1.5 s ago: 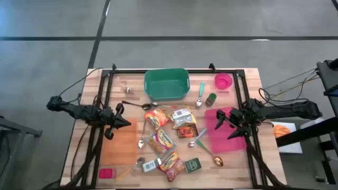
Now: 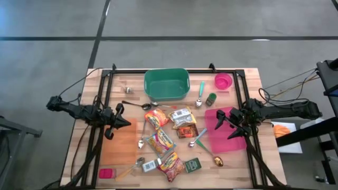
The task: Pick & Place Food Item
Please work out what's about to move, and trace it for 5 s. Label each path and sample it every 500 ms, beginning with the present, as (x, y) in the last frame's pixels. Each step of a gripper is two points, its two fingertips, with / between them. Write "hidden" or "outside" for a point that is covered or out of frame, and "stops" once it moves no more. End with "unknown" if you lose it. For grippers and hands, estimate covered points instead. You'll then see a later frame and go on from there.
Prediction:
robot's left gripper: (131, 125)/(131, 125) (131, 125)/(131, 125) (131, 125)/(131, 125) (132, 120)/(132, 120) (128, 106)/(128, 106) (134, 98)/(134, 98) (138, 102)/(138, 102) stops
robot's right gripper: (227, 138)/(215, 130) (226, 136)/(214, 126) (217, 124)/(211, 112) (205, 112)/(206, 104) (203, 107)/(204, 97) (202, 100)/(204, 91) (201, 99)/(204, 92) (205, 96)/(213, 90) (208, 96)/(217, 90) (208, 99)/(217, 93) (208, 101)/(215, 95)

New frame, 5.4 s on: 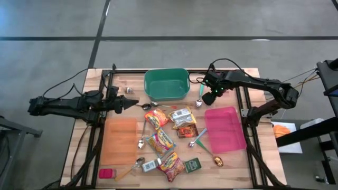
green-capped spice jar: (211, 99) (211, 99) hidden hidden hidden hidden hidden (211, 116) stops
robot's right gripper: (209, 99)/(214, 95) (211, 98)/(215, 95) (217, 97)/(222, 93) (218, 113)/(223, 108) (210, 119)/(214, 114) (211, 121)/(215, 115) (210, 118)/(216, 115) (210, 115)/(216, 114) (208, 116)/(217, 113) (206, 114)/(216, 110) (204, 110)/(212, 104)

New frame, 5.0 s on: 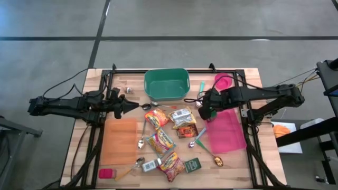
silver and yellow snack bag: (182, 118) (182, 118) (182, 118) (182, 118) (182, 118) (182, 118) (185, 118) (182, 110) (178, 94) (177, 86) (179, 87)
robot's right gripper: (203, 109)/(212, 104) (193, 118)/(196, 108) (191, 123)/(191, 113) (191, 125)/(191, 115) (191, 122)/(191, 117) (191, 121)/(191, 120) (190, 118)/(190, 118) (187, 106)/(187, 106) (179, 83)/(180, 83) (178, 81)/(178, 81) (180, 79)/(180, 79)

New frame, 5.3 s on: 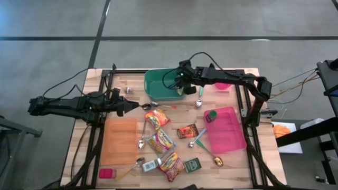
robot's left gripper: (139, 104)/(140, 106) (139, 104)/(140, 106) (139, 104)/(140, 106) (139, 104)/(140, 106) (139, 104)/(140, 106) (139, 105)/(140, 106) (139, 103)/(140, 105) (133, 94)/(135, 97) (136, 96)/(138, 99) (138, 99)/(141, 102) (137, 99)/(140, 102)
robot's right gripper: (182, 77)/(182, 77) (182, 79)/(182, 79) (183, 81)/(183, 81) (183, 83)/(183, 83) (187, 85)/(186, 80) (188, 84)/(188, 76) (187, 81)/(188, 72) (185, 85)/(189, 77) (186, 90)/(190, 82) (198, 93)/(206, 90) (199, 93)/(207, 93)

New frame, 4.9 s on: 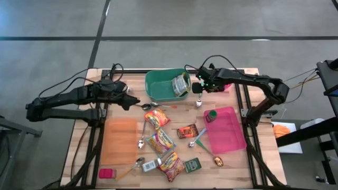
robot's right gripper: (199, 92)/(207, 92) (197, 92)/(205, 91) (199, 92)/(205, 92) (195, 88)/(199, 87) (201, 96)/(202, 93) (200, 101)/(200, 96) (200, 103)/(196, 97) (201, 102)/(197, 95) (201, 103)/(198, 96) (203, 104)/(200, 97) (203, 101)/(202, 99)

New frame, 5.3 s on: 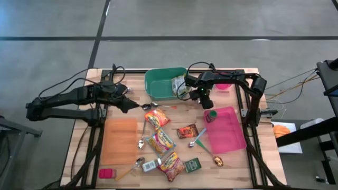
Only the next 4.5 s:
teal-handled spoon: (200, 94) (204, 95) (207, 96) (210, 96) (211, 98) (205, 100) (187, 100) (168, 99) (163, 101) (162, 103)
robot's left gripper: (137, 104)/(139, 106) (137, 104)/(139, 106) (137, 105)/(139, 107) (137, 105)/(139, 108) (137, 105)/(139, 108) (138, 103)/(141, 105) (151, 96)/(153, 98) (163, 97)/(163, 102) (167, 99)/(168, 104) (167, 104)/(167, 105)
robot's right gripper: (203, 101)/(202, 99) (206, 101)/(203, 96) (206, 100)/(205, 97) (206, 98)/(206, 98) (205, 101)/(205, 101) (202, 99)/(202, 99) (179, 93)/(179, 93) (167, 91)/(167, 90) (161, 94)/(161, 94) (161, 95)/(161, 94)

